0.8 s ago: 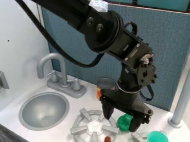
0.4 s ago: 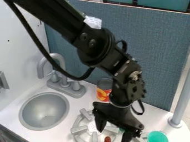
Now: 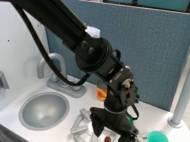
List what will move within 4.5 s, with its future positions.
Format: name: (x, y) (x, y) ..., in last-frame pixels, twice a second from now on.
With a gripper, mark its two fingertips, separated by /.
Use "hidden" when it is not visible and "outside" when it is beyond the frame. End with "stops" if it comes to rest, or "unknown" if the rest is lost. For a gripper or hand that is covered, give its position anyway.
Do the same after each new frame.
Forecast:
brown toy chicken drumstick: (107, 140) (107, 140) (106, 140) (104, 138) (101, 121) (98, 119) (96, 116) (94, 117) (94, 119) (94, 119)
black robot gripper: (98, 137)/(122, 141) (93, 140)/(117, 141) (97, 141)/(112, 141) (100, 134)/(110, 138) (96, 112)/(106, 116) (93, 110)/(102, 114) (92, 108)/(100, 112) (90, 110)/(99, 113) (88, 112)/(100, 115) (83, 109)/(102, 112)

